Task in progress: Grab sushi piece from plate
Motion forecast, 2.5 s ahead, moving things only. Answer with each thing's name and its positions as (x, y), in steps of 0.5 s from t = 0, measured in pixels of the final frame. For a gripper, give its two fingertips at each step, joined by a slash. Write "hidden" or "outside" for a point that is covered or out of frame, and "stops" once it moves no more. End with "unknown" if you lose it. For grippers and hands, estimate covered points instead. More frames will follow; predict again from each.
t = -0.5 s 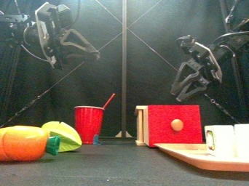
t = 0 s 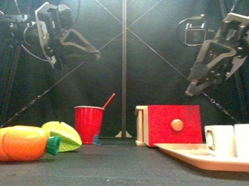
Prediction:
right gripper: (191, 81)/(188, 95) (213, 102)/(204, 117) (219, 114)/(207, 127) (218, 121)/(207, 130) (218, 127)/(207, 133) (218, 132)/(207, 136)

